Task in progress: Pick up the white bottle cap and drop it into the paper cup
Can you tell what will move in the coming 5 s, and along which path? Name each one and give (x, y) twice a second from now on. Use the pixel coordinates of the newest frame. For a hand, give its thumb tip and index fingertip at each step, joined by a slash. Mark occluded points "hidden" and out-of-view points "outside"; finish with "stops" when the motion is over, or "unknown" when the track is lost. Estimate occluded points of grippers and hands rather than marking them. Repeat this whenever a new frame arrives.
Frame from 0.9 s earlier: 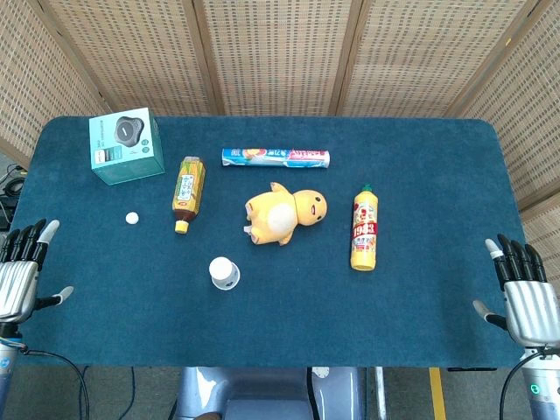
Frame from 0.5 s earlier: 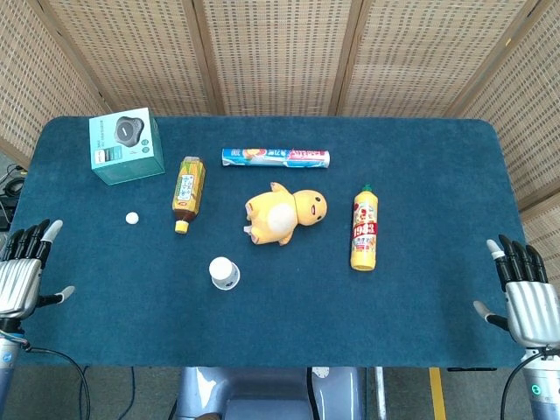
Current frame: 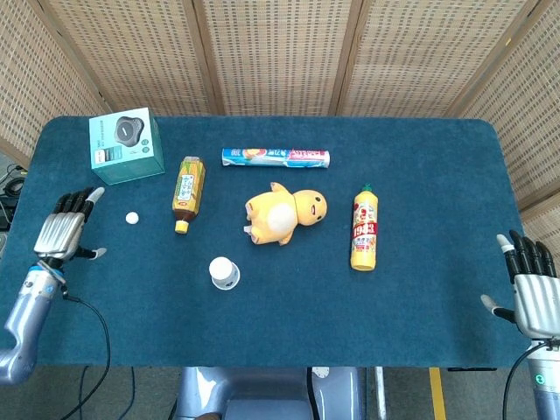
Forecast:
white bottle cap: (132, 218) (132, 218) (132, 218) (132, 218) (132, 218) (133, 218) (160, 228) (200, 251) (210, 267) (219, 266) (219, 266)
left robot hand: (105, 250)/(103, 188) (126, 228)/(127, 188) (133, 224)/(134, 194) (132, 224)/(133, 204) (133, 224)/(134, 209) (135, 224)/(134, 211) (161, 235)/(163, 221) (197, 259)/(204, 244) (208, 275)/(214, 260) (214, 273)/(223, 259) (186, 263)/(198, 212)
right robot hand: (482, 297)/(499, 235) (487, 295)/(503, 234) (487, 294)/(503, 234) (488, 293)/(505, 234) (488, 293)/(505, 234) (488, 293)/(505, 234) (489, 293)/(507, 234) (491, 293)/(510, 234) stops

